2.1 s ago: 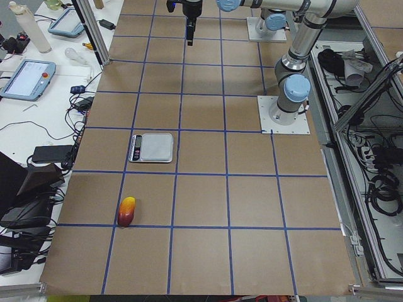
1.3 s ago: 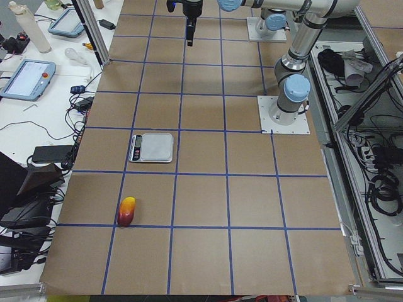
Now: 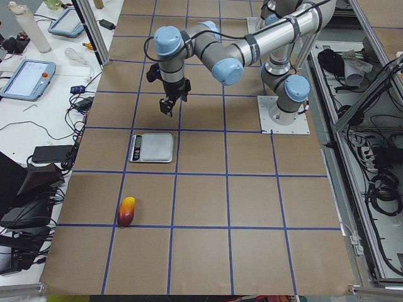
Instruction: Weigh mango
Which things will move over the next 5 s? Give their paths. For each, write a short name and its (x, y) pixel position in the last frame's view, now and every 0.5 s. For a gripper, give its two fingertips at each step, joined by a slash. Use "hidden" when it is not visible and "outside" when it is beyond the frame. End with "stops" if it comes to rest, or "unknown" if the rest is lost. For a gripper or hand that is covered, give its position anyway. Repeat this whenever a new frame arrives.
red and yellow mango: (127, 211) (127, 211) (127, 211) (127, 211) (127, 211) (127, 211) (127, 211) (127, 211) (127, 209) (132, 194) (140, 175)
black two-finger gripper: (170, 116)/(185, 101) (152, 145)/(172, 134) (134, 174)/(159, 166) (115, 203)/(146, 198) (113, 208)/(143, 206) (112, 212)/(141, 212) (114, 214)/(140, 214) (116, 214)/(137, 214) (118, 211)/(136, 211) (123, 196)/(142, 196) (130, 177)/(149, 177)

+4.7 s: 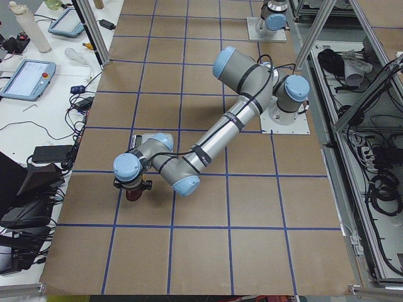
red and yellow mango: (135, 187) (144, 163) (151, 145) stops
black two-finger gripper: (125, 189)/(144, 189) (135, 165)/(153, 165) (143, 147)/(160, 147) (146, 145)/(162, 145) (146, 144)/(162, 144) (144, 144)/(163, 144) (141, 143)/(165, 143) (157, 123)/(180, 120) (175, 102)/(198, 95) (185, 84)/(204, 76) (191, 68)/(202, 59)

